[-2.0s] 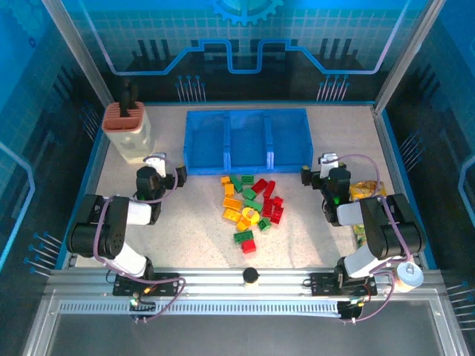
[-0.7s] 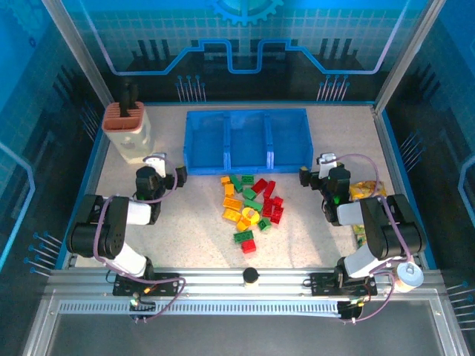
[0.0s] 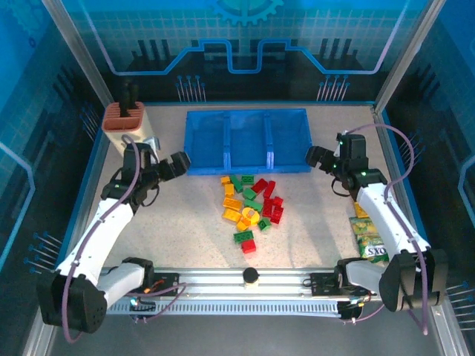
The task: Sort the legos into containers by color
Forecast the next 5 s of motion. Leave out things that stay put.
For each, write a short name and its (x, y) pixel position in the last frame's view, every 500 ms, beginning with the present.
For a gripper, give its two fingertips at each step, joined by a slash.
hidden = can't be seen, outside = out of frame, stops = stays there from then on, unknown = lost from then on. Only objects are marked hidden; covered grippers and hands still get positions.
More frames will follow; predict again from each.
robot's left gripper: (162, 168)/(185, 159) (173, 199)/(195, 195) (177, 212)/(197, 210) (190, 218)/(209, 217) (210, 220)/(229, 221) (221, 218)/(240, 220) (207, 225)/(225, 225) (194, 225)/(213, 222) (188, 226)/(206, 222) (185, 224)/(203, 220) (180, 227)/(198, 224)
robot's right gripper: (312, 154)/(336, 163) (289, 170)/(314, 172) (275, 184)/(299, 182) (278, 196)/(297, 195) (273, 204)/(291, 203) (273, 208)/(290, 206) (255, 242)/(271, 234) (242, 250)/(258, 242) (239, 251)/(248, 247) (225, 207)/(235, 203) (234, 149)/(244, 148)

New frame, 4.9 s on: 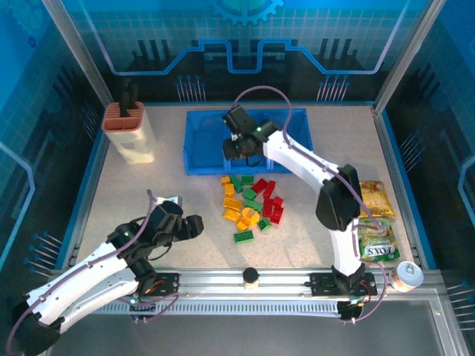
robot's left gripper: (181, 226)/(199, 223) (182, 226)/(200, 223) (199, 219)/(219, 218) (219, 213)/(237, 214) (222, 212)/(240, 214) (218, 214)/(236, 215) (202, 218)/(223, 218) (202, 220)/(222, 221) (205, 217)/(220, 218) (201, 167)/(216, 167) (197, 150)/(218, 149)
robot's right gripper: (230, 154)/(239, 151) (231, 146)/(256, 141) (253, 166)/(276, 161) (271, 198)/(288, 195) (271, 199)/(287, 197) (269, 199)/(285, 197) (267, 199)/(283, 198) (268, 202)/(284, 201) (269, 204)/(285, 203) (269, 204)/(285, 203) (265, 209)/(282, 207)

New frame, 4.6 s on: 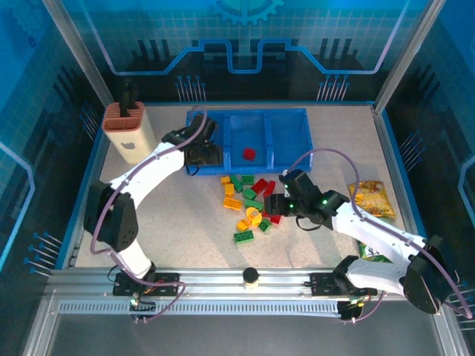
rounded yellow brick: (254, 216) (254, 216) (254, 216) (252, 216) (249, 215) (248, 215) (247, 214) (244, 212) hidden hidden (199, 159)
robot's left gripper: (200, 159)/(216, 158) (197, 148)/(219, 147) (187, 175)/(209, 173) (176, 201)/(198, 198) (176, 204)/(197, 201) (174, 204)/(195, 201) (173, 206)/(194, 203) (173, 205)/(193, 202) (175, 207)/(196, 204) (178, 212)/(198, 209) (203, 204)/(225, 204)
robot's right gripper: (268, 204)/(284, 204) (264, 211)/(282, 208) (248, 211)/(262, 206) (248, 218)/(261, 212) (244, 217)/(256, 211) (241, 215)/(254, 208) (240, 215)/(253, 209) (237, 204)/(246, 200) (201, 150)/(211, 146) (196, 150)/(216, 141) (212, 134)/(238, 121)

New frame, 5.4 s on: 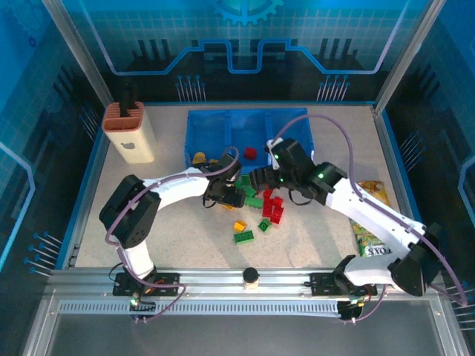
long yellow brick: (226, 202) (229, 204) (220, 184) (211, 163) (206, 151) (210, 152) (214, 152) stops
yellow square brick: (240, 225) (240, 225) (240, 225) (240, 225) (240, 225) (240, 225) (240, 225) (240, 225) (238, 219) (230, 187) (222, 156)
robot's left gripper: (217, 197)/(238, 202) (222, 199)/(239, 205) (218, 191)/(233, 196) (196, 154)/(212, 154) (196, 147)/(217, 147) (179, 145)/(203, 142) (167, 198)/(188, 194) (168, 201)/(188, 197) (168, 202)/(187, 197) (170, 207)/(188, 203) (177, 216)/(196, 214)
robot's right gripper: (255, 176)/(279, 168) (270, 186)/(294, 183) (273, 186)/(296, 183) (273, 200)/(294, 197) (260, 210)/(282, 204) (238, 210)/(256, 201) (232, 224)/(249, 215) (232, 229)/(245, 223) (235, 225)/(244, 221) (196, 147)/(204, 143) (196, 148)/(218, 137)

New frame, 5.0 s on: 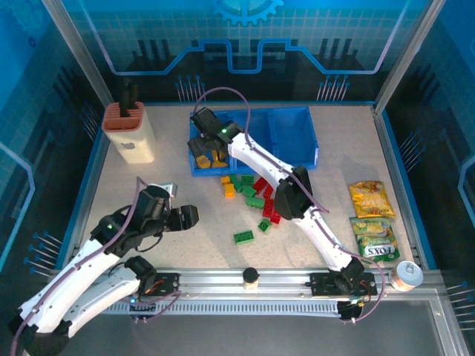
long yellow brick: (217, 152) (218, 151) (218, 151) (218, 151) hidden (220, 150) (219, 145) (218, 142) (218, 142) (218, 142) hidden
yellow brick: (229, 190) (229, 190) hidden (228, 194) (220, 171) (210, 152) (207, 149) stops
small yellow brick: (226, 180) (226, 180) hidden hidden (215, 187) (215, 187) hidden hidden hidden hidden hidden
robot's left gripper: (177, 216)/(196, 214) (205, 199)/(224, 198) (222, 192)/(238, 193) (225, 191)/(232, 191) (217, 167)/(224, 167) (204, 148)/(213, 147) (189, 156)/(209, 153) (175, 211)/(193, 208) (170, 216)/(189, 212) (171, 215)/(188, 212) (169, 219)/(187, 216)
robot's right gripper: (196, 148)/(218, 138) (214, 134)/(242, 121) (280, 177)/(306, 172) (287, 197)/(310, 195) (283, 196)/(306, 194) (274, 200)/(297, 196) (256, 200)/(279, 192) (206, 196)/(224, 186) (204, 195)/(221, 186) (209, 188)/(216, 184) (199, 146)/(219, 139)

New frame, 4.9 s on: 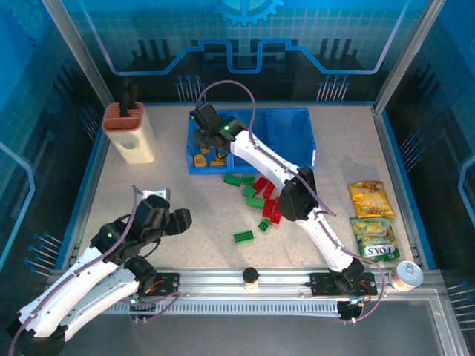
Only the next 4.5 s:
long green brick: (243, 237) hidden hidden hidden hidden hidden hidden (281, 154) stops
robot's left gripper: (169, 218)/(187, 215) (180, 216)/(199, 215) (227, 221)/(245, 231) (240, 233)/(254, 247) (243, 219)/(250, 223) (290, 123)/(298, 125) (282, 129)/(304, 137) (263, 100)/(286, 109) (211, 175)/(228, 180) (194, 204)/(210, 206)
robot's right gripper: (200, 141)/(212, 137) (185, 131)/(214, 117) (252, 170)/(280, 161) (282, 187)/(310, 184) (290, 185)/(318, 184) (298, 194)/(325, 195) (299, 196)/(327, 198) (284, 201)/(307, 200) (260, 216)/(277, 212) (252, 228)/(266, 223)

